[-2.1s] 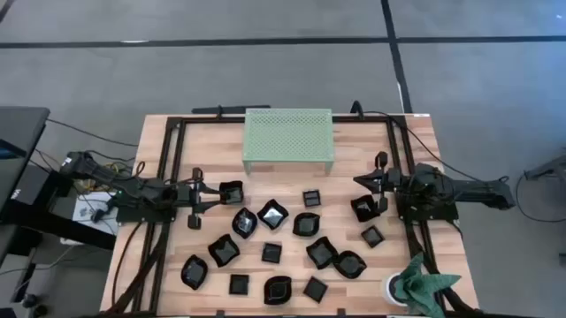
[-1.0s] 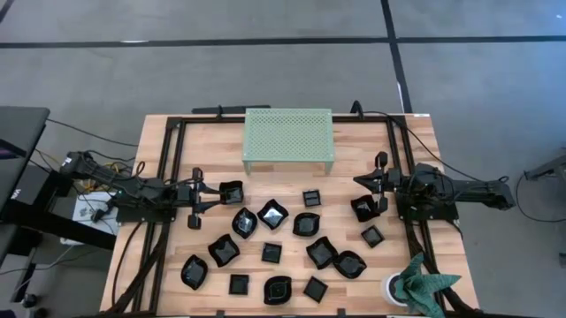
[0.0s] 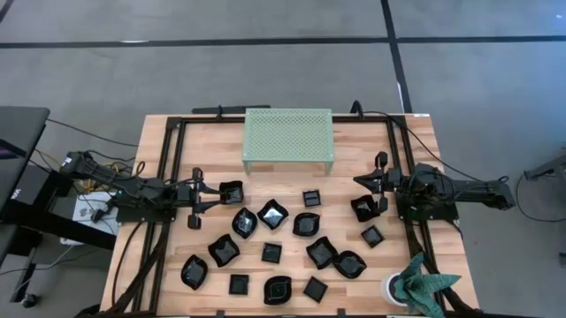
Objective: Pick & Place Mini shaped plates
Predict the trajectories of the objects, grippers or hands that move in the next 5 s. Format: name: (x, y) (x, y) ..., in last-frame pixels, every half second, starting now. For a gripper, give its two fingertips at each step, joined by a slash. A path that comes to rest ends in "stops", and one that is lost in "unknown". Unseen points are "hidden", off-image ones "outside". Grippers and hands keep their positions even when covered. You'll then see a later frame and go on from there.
robot's right gripper: (353, 179)/(353, 179) (353, 179)/(353, 179) (353, 179)/(353, 179) (353, 179)/(353, 179) (353, 179)/(353, 179) (353, 179)/(353, 179) (353, 177)/(353, 177) (365, 165)/(365, 164) (368, 166)/(368, 164) (340, 172)/(340, 161) (319, 174)/(320, 163)

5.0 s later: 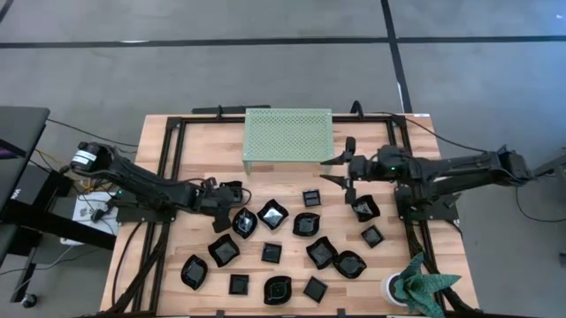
black wavy square plate: (231, 193) (234, 186) (255, 163) (255, 139) (254, 134) stops
black wavy square plate: (272, 214) (272, 214) (272, 214) (272, 214) (272, 214) (272, 214) (272, 214) (273, 213) (271, 201) (265, 173) (258, 146)
robot's left gripper: (227, 200)/(230, 208) (237, 201)/(237, 202) (256, 171)/(256, 171) (252, 144)/(252, 145) (253, 142)/(254, 145) (260, 155)/(262, 162) (268, 208)/(268, 216) (266, 219)/(265, 228) (263, 221)/(263, 221) (270, 198)/(270, 198) (259, 146)/(259, 147)
robot's right gripper: (319, 174)/(320, 163) (317, 173)/(318, 163) (317, 173)/(318, 163) (316, 166)/(317, 157) (315, 162)/(316, 153) stops

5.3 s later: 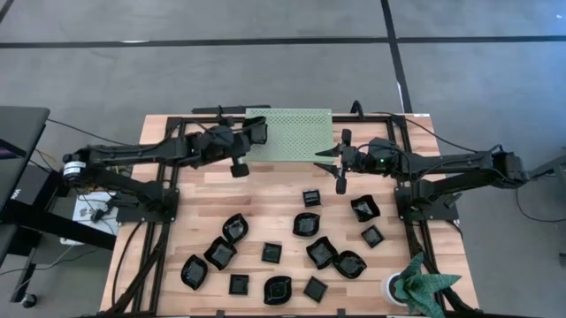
black leaf-shaped plate: (306, 224) (306, 224) (306, 224) (306, 224) (306, 224) (306, 224) (304, 222) (300, 208) (294, 167) (292, 153) (290, 139)
robot's left gripper: (252, 142)/(253, 142) (248, 136)/(249, 139) (262, 176)/(263, 182) (244, 207)/(246, 213) (244, 200)/(246, 205) (244, 200)/(246, 205) (242, 200)/(244, 206) (245, 201)/(247, 206) stops
robot's right gripper: (314, 162)/(315, 154) (314, 162)/(315, 154) (314, 163)/(315, 155) (314, 171)/(314, 163) (307, 224)/(305, 216) (302, 243)/(299, 235) (302, 237)/(300, 231) (298, 225)/(297, 224) (290, 161)/(290, 161) (284, 148)/(284, 148) (283, 150)/(284, 144)

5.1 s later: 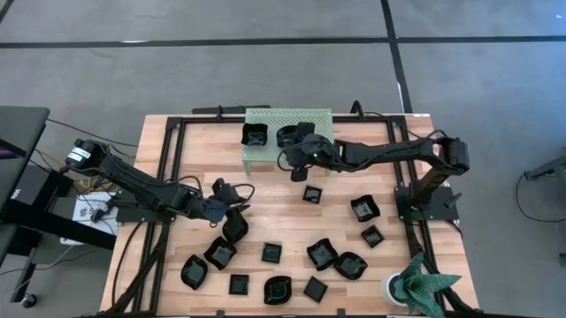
small black square plate: (312, 194) (312, 194) (312, 194) (312, 194) (311, 194) (313, 181) (315, 164) (317, 147) (317, 140) stops
robot's right gripper: (283, 152)/(283, 145) (310, 170)/(311, 161) (320, 203)/(320, 195) (312, 210)/(312, 203) (308, 203)/(309, 198) (311, 196)/(311, 196) (319, 156)/(319, 156) (316, 149)/(316, 148) (316, 148)/(317, 144) (331, 171)/(332, 164) (364, 214)/(364, 207)

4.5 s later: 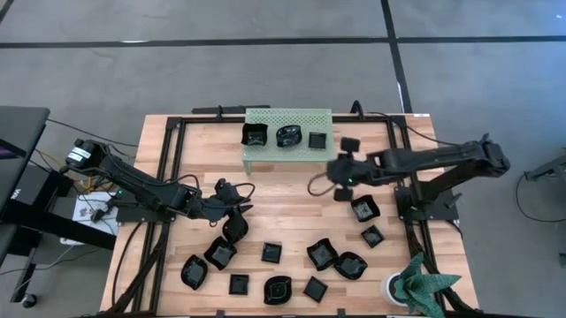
black wavy square plate: (365, 208) (365, 208) (365, 208) (365, 208) (365, 207) (329, 217) (303, 216) (295, 212) (291, 213) stops
robot's left gripper: (251, 201)/(253, 206) (251, 201)/(253, 206) (251, 201)/(253, 206) (251, 201)/(253, 206) (251, 201)/(253, 206) (263, 202)/(264, 208) (273, 209)/(273, 215) (288, 205)/(287, 216) (287, 212)/(286, 221) (286, 217)/(285, 220) (283, 226)/(283, 226)
robot's right gripper: (331, 171)/(332, 164) (364, 214)/(364, 207) (364, 223)/(364, 215) (362, 224)/(362, 217) (361, 219)/(361, 219) (332, 226)/(332, 226) (307, 225)/(307, 225) (302, 225)/(302, 225) (298, 225)/(298, 225) (297, 223)/(296, 222) (295, 219)/(292, 215)

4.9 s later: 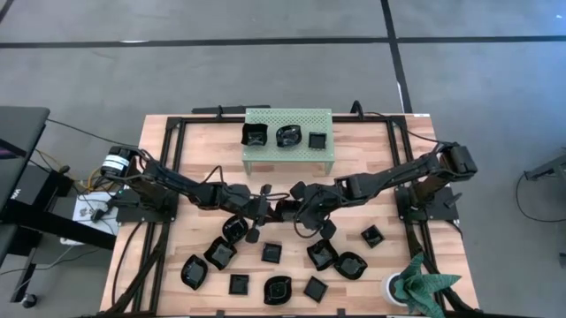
black wavy square plate: (287, 211) (288, 208) (264, 164) (254, 135) stops
robot's left gripper: (284, 223)/(284, 223) (284, 219)/(284, 219) (261, 169)/(261, 169) (252, 148)/(252, 148) (254, 143)/(254, 144) (254, 141)/(255, 146) (261, 186)/(261, 193) (253, 233)/(254, 239) (233, 252)/(235, 256) (230, 254)/(233, 258) (230, 257)/(231, 258)
robot's right gripper: (295, 219)/(292, 216) (307, 196)/(304, 188) (324, 195)/(323, 190) (322, 196)/(321, 190) (322, 196)/(321, 190) (322, 196)/(321, 190) (322, 196)/(321, 191) (322, 196)/(321, 191) (322, 201)/(321, 196) stops

